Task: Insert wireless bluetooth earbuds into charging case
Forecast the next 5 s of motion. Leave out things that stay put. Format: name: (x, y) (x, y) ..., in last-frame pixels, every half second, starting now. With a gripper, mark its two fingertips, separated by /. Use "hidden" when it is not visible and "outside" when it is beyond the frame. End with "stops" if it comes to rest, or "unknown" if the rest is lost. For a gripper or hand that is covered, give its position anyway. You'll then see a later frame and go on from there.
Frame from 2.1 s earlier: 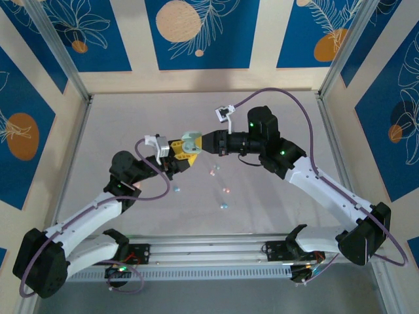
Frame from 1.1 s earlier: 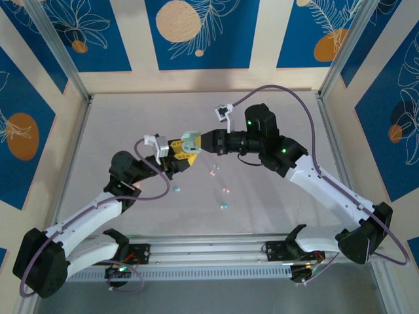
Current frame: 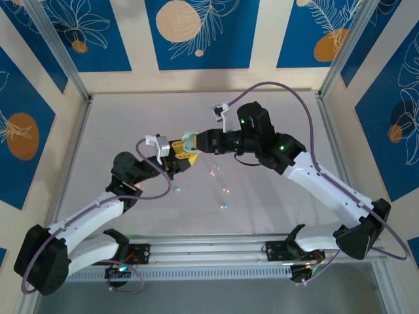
robot's right gripper: (197, 134)/(204, 134) (201, 131)/(210, 131) (207, 137)/(210, 138) (204, 136)/(207, 136) (202, 135)/(206, 135) (203, 136)/(208, 136) (202, 136)/(206, 136) (203, 138)/(207, 137) (205, 137)/(213, 135) (237, 135)/(243, 136) (225, 160)/(232, 161)

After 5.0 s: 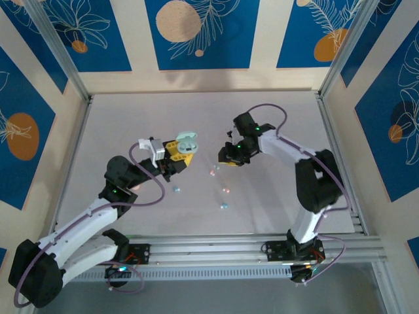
mint green earbud: (217, 167) (217, 167) (221, 169) (227, 171) (235, 171) (236, 171) (235, 171) (235, 171) (235, 170) (234, 169) (233, 162)
robot's right gripper: (225, 160)/(232, 161) (220, 163)/(227, 163) (221, 166)/(226, 166) (228, 169)/(233, 169) (239, 171)/(244, 170) (245, 169)/(252, 169) (238, 167)/(246, 169) (235, 165)/(243, 167) (236, 165)/(241, 165) (236, 165)/(240, 165) (236, 161)/(240, 162)

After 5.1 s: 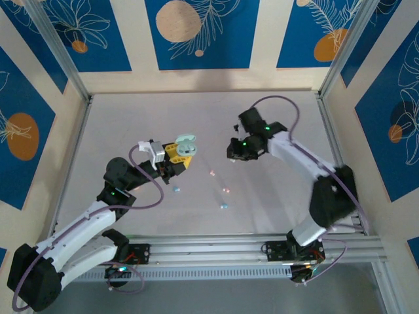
mint green charging case: (186, 145) (191, 146) (194, 148) stops
mint green earbud: (233, 160) (215, 144) (192, 150) (190, 150) (190, 151) hidden hidden hidden hidden hidden (192, 154)
mint green earbud: (190, 150) (195, 150) (198, 152) hidden hidden hidden hidden hidden hidden hidden (199, 154)
robot's left gripper: (186, 147)/(190, 154) (192, 147)/(195, 154) (195, 150)/(199, 156) (195, 149)/(198, 156) (195, 149)/(198, 155) (195, 149)/(198, 155) (195, 149)/(198, 155) (195, 149)/(198, 156) (195, 149)/(198, 155) (194, 148)/(198, 155) (197, 153)/(200, 160)
robot's right gripper: (235, 154)/(238, 155) (216, 133)/(218, 134) (193, 138)/(195, 138) (191, 139)/(194, 140) (189, 139)/(192, 140) (190, 139)/(194, 140) (190, 140)/(195, 140) (190, 139)/(195, 139) (189, 138)/(196, 138) (192, 134)/(200, 134) (215, 122)/(224, 125)

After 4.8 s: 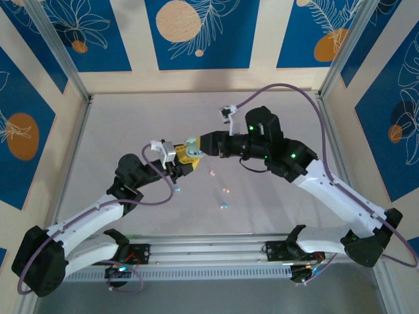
mint green charging case: (194, 148) (198, 153) (198, 153) (198, 152) (197, 150) (216, 148) (240, 145) (239, 146) (238, 147) (237, 148) hidden
robot's left gripper: (195, 149)/(198, 156) (198, 154)/(200, 162) (198, 152)/(201, 159) (198, 150)/(201, 157) (199, 148)/(201, 155) (196, 145)/(204, 158) (179, 139)/(194, 150) (166, 149)/(181, 154) (162, 151)/(177, 154) (145, 156)/(162, 156) (125, 176)/(141, 172)
robot's right gripper: (201, 134)/(210, 134) (205, 124)/(215, 128) (205, 140)/(214, 143) (202, 142)/(207, 147) (196, 142)/(199, 146) (207, 137)/(209, 140) (242, 139)/(245, 143) (239, 144)/(242, 148) (238, 144)/(244, 150) (247, 139)/(256, 145) (231, 149)/(241, 153)

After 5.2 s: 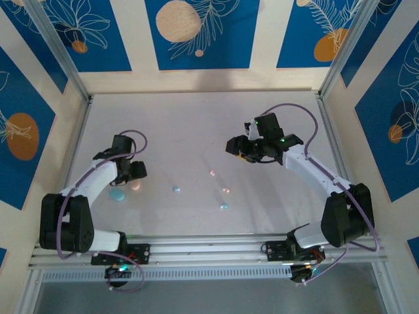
pink charging case: (135, 184) (135, 184) (144, 180) (165, 171) (190, 164) (196, 168) (196, 168) (198, 164) (201, 155) (202, 151) (200, 151)
robot's left gripper: (125, 176)/(141, 172) (129, 183)/(141, 180) (133, 183)/(141, 181) (163, 161)/(170, 162) (191, 165)/(194, 172) (194, 166)/(196, 174) (194, 166)/(197, 174) (192, 158)/(197, 175) (184, 149)/(195, 167) (191, 143)/(200, 160) (196, 147)/(202, 165)
robot's right gripper: (231, 147)/(241, 152) (232, 151)/(242, 156) (232, 151)/(242, 157) (236, 150)/(245, 156) (226, 145)/(233, 151) (204, 157)/(211, 161) (195, 160)/(202, 164) (197, 160)/(201, 161) (205, 144)/(206, 147) stops

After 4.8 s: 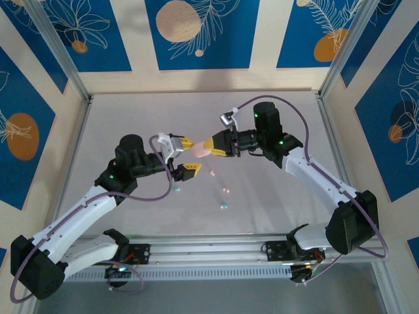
pink charging case: (202, 150) (198, 153) (200, 154) (200, 154) (201, 149) (202, 145) (202, 140) (202, 139) (206, 138) (216, 128) (210, 139)
robot's left gripper: (194, 145)/(201, 164) (199, 149)/(204, 163) (200, 150)/(205, 161) (201, 150)/(205, 160) (200, 148)/(206, 154) (196, 141)/(203, 138) (199, 138)/(204, 133) (200, 138)/(205, 132) (198, 139)/(208, 130) (191, 135)/(204, 151) (200, 137)/(208, 159)
robot's right gripper: (206, 141)/(207, 144) (202, 146)/(204, 147) (202, 149)/(205, 150) (202, 150)/(206, 151) (214, 140)/(221, 143) (219, 158)/(229, 156) (206, 146)/(216, 143) (205, 136)/(211, 135) (210, 133)/(214, 132) (220, 124)/(221, 125) (209, 137)/(209, 139)

